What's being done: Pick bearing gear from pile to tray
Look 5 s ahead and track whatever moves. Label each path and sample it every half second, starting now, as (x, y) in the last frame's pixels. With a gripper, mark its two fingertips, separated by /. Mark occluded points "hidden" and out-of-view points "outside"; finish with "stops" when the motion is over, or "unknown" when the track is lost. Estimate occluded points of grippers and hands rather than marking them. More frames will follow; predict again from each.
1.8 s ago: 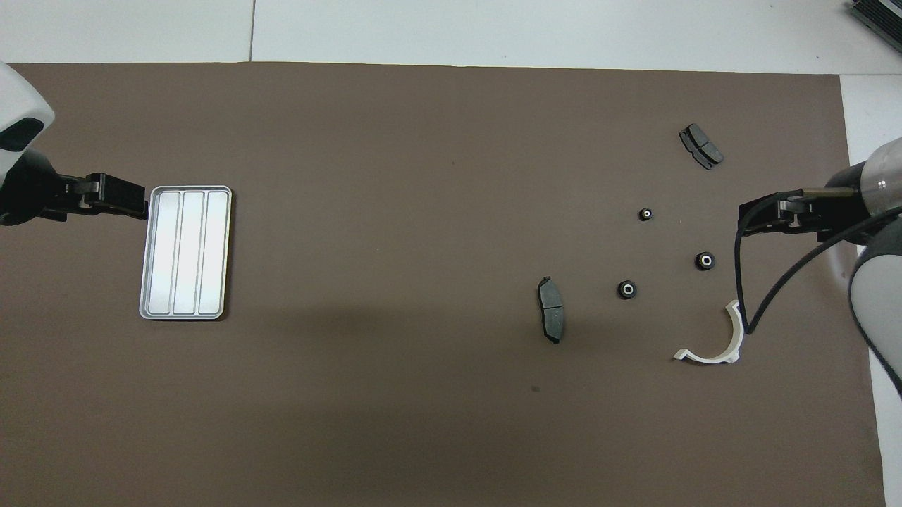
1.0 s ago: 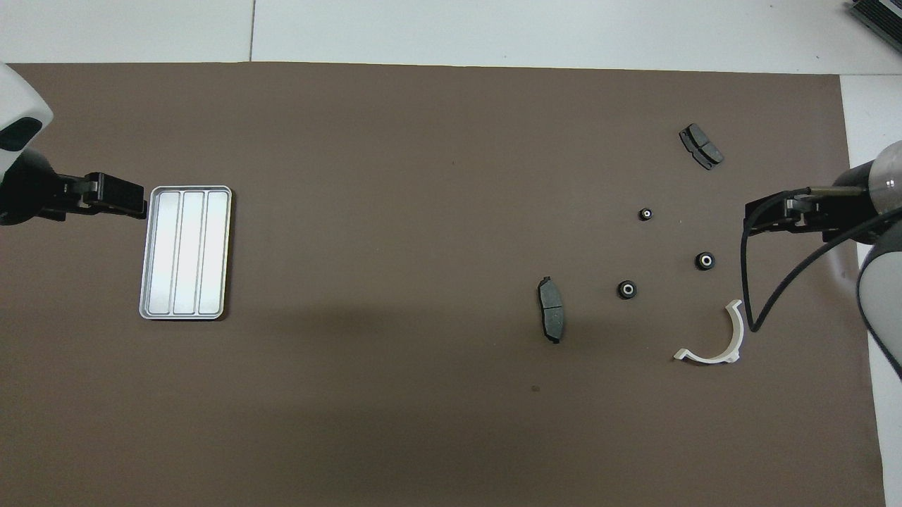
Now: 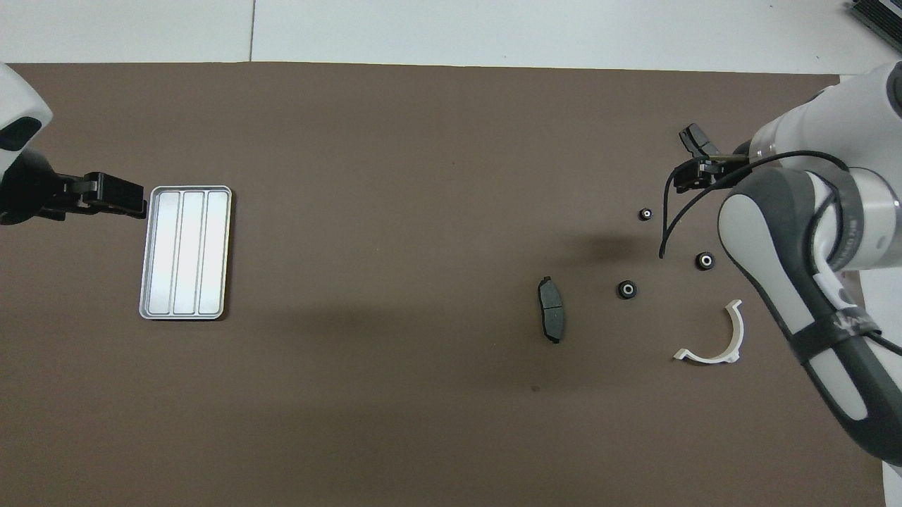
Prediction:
small black bearing gear: (645, 214) (645, 214) hidden hidden hidden hidden hidden hidden hidden (417, 283) (417, 283)
robot's left gripper: (136, 208)/(58, 210) (140, 208)/(63, 211) (146, 218)/(71, 221) (156, 223)/(84, 226) (157, 217)/(87, 219) (154, 217)/(84, 219) (168, 215)/(100, 217) (171, 215)/(103, 217) (197, 210)/(132, 214) (334, 223)/(271, 231) (394, 235)/(339, 244)
robot's right gripper: (736, 190)/(679, 186) (700, 191)/(650, 187) (667, 208)/(634, 206) (645, 208)/(633, 208) (601, 202)/(590, 200) (512, 217)/(500, 214) (449, 258)/(437, 254) (433, 278)/(412, 272) (496, 253)/(448, 239) (598, 258)/(547, 254) (640, 271)/(590, 273)

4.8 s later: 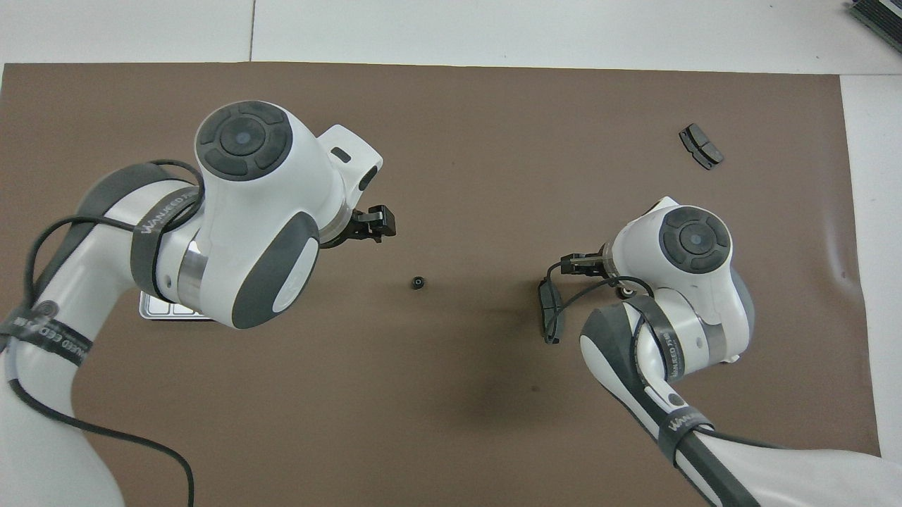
small black bearing gear: (417, 283) (417, 283) (417, 283) hidden hidden hidden hidden hidden hidden hidden (335, 187)
black bearing gear: (627, 290) (627, 290) (627, 290) (627, 289) (626, 283) (627, 272) (628, 261) (625, 236) (622, 234) hidden hidden
robot's left gripper: (371, 232)/(311, 239) (405, 245)/(355, 253) (424, 268)/(379, 275) (434, 272)/(393, 278) (434, 274)/(395, 279) (436, 280)/(404, 284) (433, 281)/(407, 284) (427, 281)/(412, 283) (427, 273)/(414, 275) (400, 228)/(387, 231) (327, 193)/(313, 196)
robot's right gripper: (623, 268)/(573, 267) (653, 276)/(604, 279) (651, 281)/(606, 284) (635, 284)/(615, 285) (632, 272)/(614, 272) (634, 260)/(616, 260) (638, 249)/(620, 249) (636, 235)/(617, 235) (628, 236)/(609, 235) (550, 245)/(531, 242) (471, 252)/(453, 246)

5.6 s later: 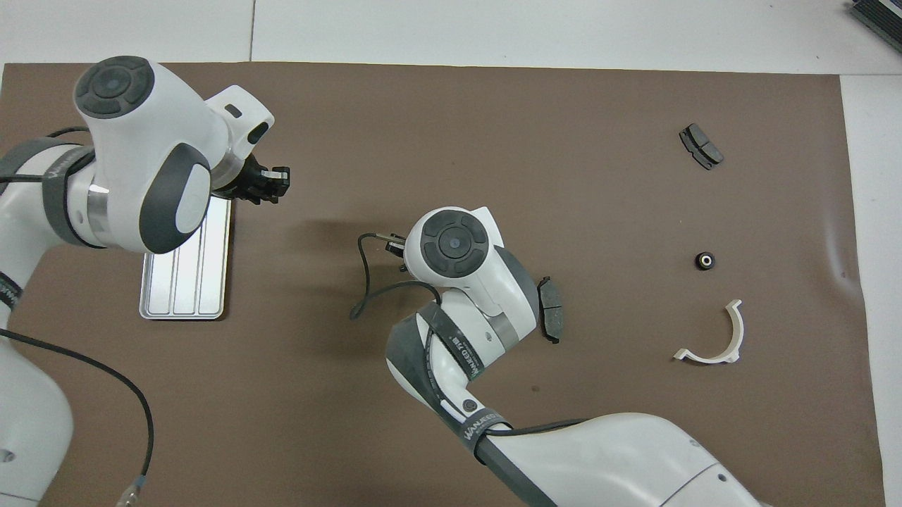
small black bearing gear: (279, 192) (200, 205) (178, 214) (178, 214) hidden hidden (178, 214) (178, 214) (178, 214) (178, 214) hidden
black bearing gear: (705, 261) (705, 261) (705, 261) hidden hidden hidden (705, 261) (705, 261) (700, 259) (690, 255) (630, 240)
robot's left gripper: (224, 197)/(209, 197) (194, 209)/(181, 206) (173, 213)/(161, 210) (185, 213)/(149, 203) (283, 206)/(243, 204) (386, 243)/(350, 246) (412, 253)/(381, 259) (418, 263)/(391, 267) (421, 269)/(395, 273) (417, 271)/(397, 274) (409, 263)/(391, 266)
robot's right gripper: (414, 272)/(398, 266) (427, 269)/(392, 257) (480, 240)/(433, 221) (584, 251)/(534, 240) (667, 248)/(616, 246) (727, 247)/(677, 249) (726, 248)/(684, 252) (717, 253)/(687, 255) (703, 260)/(686, 261) (674, 243)/(657, 244) (625, 235)/(607, 234)

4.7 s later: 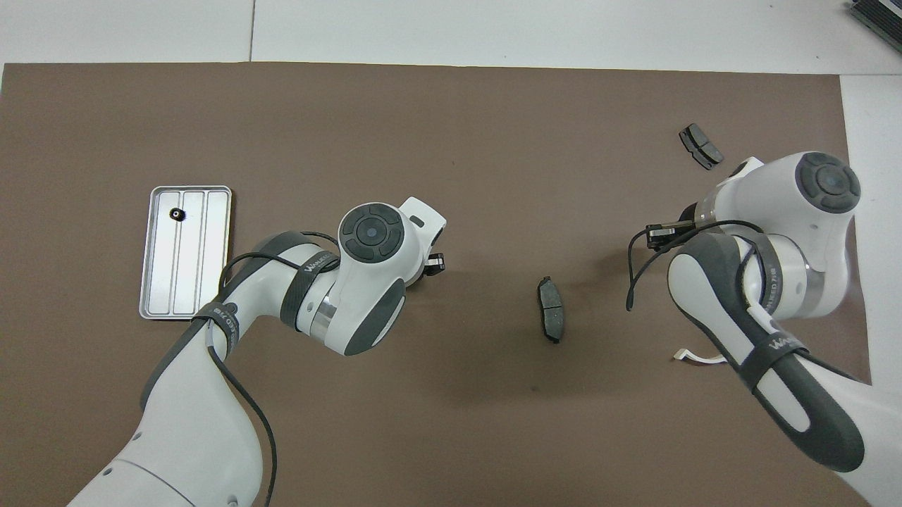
black bearing gear: hidden hidden (307, 224) (176, 239) (176, 249) hidden hidden hidden (176, 254) stops
black bearing gear: (660, 244) (610, 238) (568, 232) hidden (424, 279) (424, 279) (424, 279) (424, 279) hidden hidden hidden
robot's left gripper: (417, 272)/(399, 275) (381, 238)/(363, 242) (227, 222)/(207, 223) (160, 244)/(141, 241) (176, 251)/(152, 246) (216, 231)/(183, 228) (360, 249)/(325, 253) (419, 272)/(389, 277) (433, 283)/(405, 288) (438, 276)/(410, 281) (438, 273)/(413, 279)
robot's right gripper: (651, 239)/(633, 239) (605, 236)/(586, 234) (519, 250)/(501, 245) (438, 269)/(421, 263) (448, 271)/(411, 259) (539, 238)/(490, 224) (652, 220)/(595, 203) (774, 206)/(704, 190) (812, 222)/(736, 209) (811, 231)/(735, 221) (802, 234)/(727, 225)

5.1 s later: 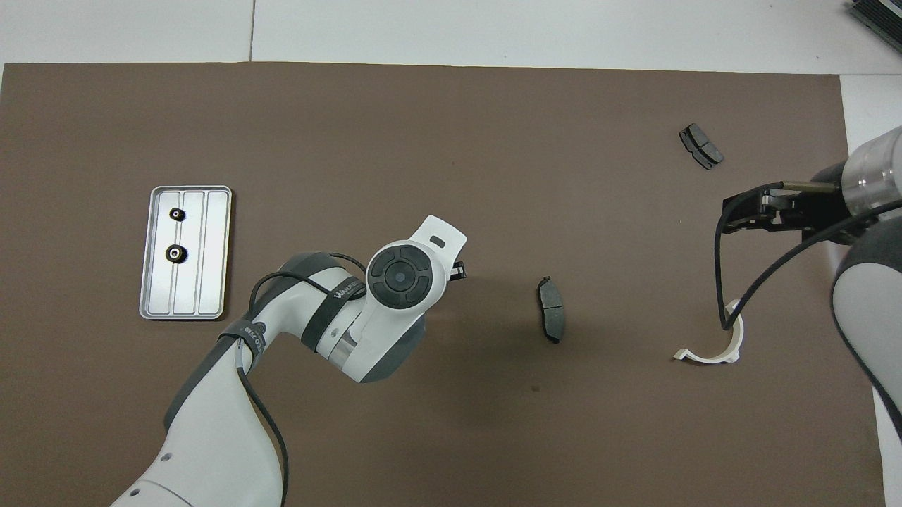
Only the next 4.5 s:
black bearing gear: hidden hidden hidden (265, 215) (226, 226) (197, 236) stops
robot's left gripper: (438, 273)/(413, 279) (434, 272)/(416, 277) (385, 230)/(367, 236) (290, 212)/(271, 214) (210, 227)/(191, 225) (204, 233)/(176, 228) (190, 201)/(133, 196) (127, 186)/(56, 182) (74, 219)/outside (99, 208)/(20, 204)

